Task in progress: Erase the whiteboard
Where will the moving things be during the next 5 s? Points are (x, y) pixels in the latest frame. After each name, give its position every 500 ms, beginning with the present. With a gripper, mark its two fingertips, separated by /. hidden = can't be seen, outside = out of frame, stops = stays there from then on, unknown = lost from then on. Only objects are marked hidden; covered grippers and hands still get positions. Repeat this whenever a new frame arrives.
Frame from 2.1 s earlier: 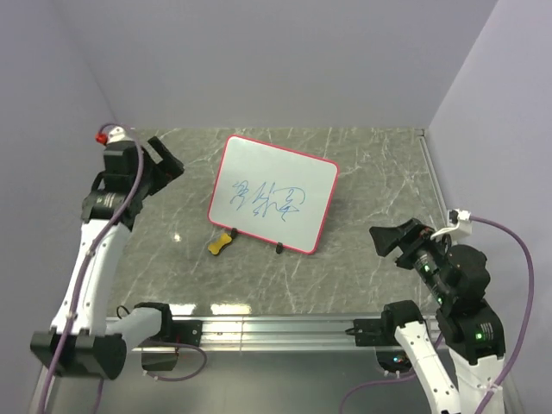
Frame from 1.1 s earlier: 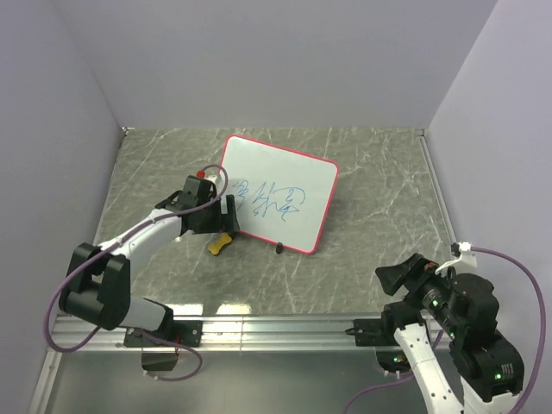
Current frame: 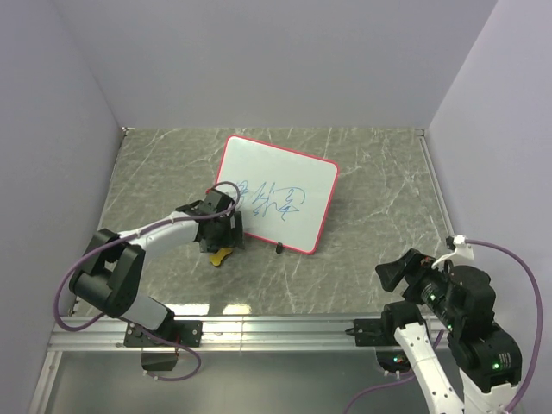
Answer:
yellow bone-shaped eraser: (222, 254) (223, 256) (234, 249) (258, 218) (305, 212) (302, 206) (289, 201) (291, 205) (301, 210) (297, 211) (262, 203)
robot's left gripper: (218, 250)/(243, 246) (222, 259)/(240, 257) (232, 258)/(233, 258) (248, 222)/(249, 222) (309, 215)/(310, 215) (300, 208)/(300, 208) (285, 207)/(286, 207) (288, 208)/(288, 208) (303, 212)/(304, 212) (301, 215)/(301, 215) (237, 199)/(238, 199)
robot's right gripper: (379, 265)/(405, 274) (376, 264)/(402, 272) (375, 264)/(402, 272) (373, 258)/(398, 266) (374, 255)/(398, 265) (341, 208)/(362, 221) (329, 162)/(348, 175) (314, 172)/(325, 179) (311, 185)/(313, 186) stops

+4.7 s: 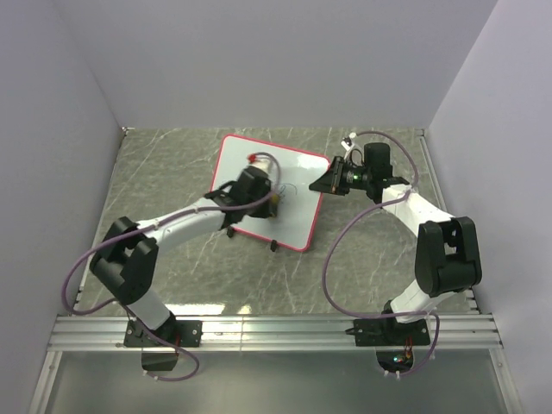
red-framed whiteboard: (268, 192) (272, 188) (271, 185) (271, 184) (271, 183) (272, 180) (273, 180) stops
yellow bone-shaped eraser: (273, 204) (253, 201) (278, 213) (251, 201) (225, 190) (247, 179) (242, 173) (234, 168) (264, 166) (273, 172) (283, 177)
robot's left gripper: (271, 209)/(272, 209) (240, 201)/(241, 200) (290, 222)/(291, 222) (248, 203)/(249, 203) (217, 192)/(217, 192) (250, 183)/(251, 183) (249, 174)/(249, 174) (235, 171)/(236, 171) (269, 170)/(270, 170) (241, 163)/(242, 163) (275, 179)/(275, 179)

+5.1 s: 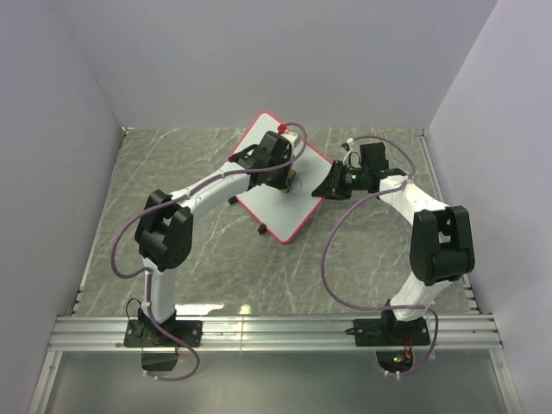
yellow bone-shaped eraser: (288, 181) (263, 181) (301, 211) (276, 191) (304, 198) (277, 173) (279, 178) (190, 155) (185, 190) (185, 206) (185, 206)
robot's left gripper: (288, 185)/(288, 185) (265, 186)/(265, 186) (302, 215)/(303, 215) (277, 195)/(277, 195) (304, 202)/(304, 202) (277, 177)/(277, 177) (284, 183)/(285, 183) (191, 157)/(192, 156) (187, 191)/(188, 190) (182, 213)/(202, 205) (183, 197)/(210, 187)
robot's right gripper: (314, 195)/(315, 196) (313, 196)/(315, 197) (313, 196)/(315, 196) (313, 196)/(315, 197) (313, 197)/(315, 198) (312, 197)/(314, 198) (310, 196)/(312, 197) (305, 195)/(311, 198) (305, 192)/(325, 200) (328, 198)/(352, 203) (347, 217)/(372, 221)

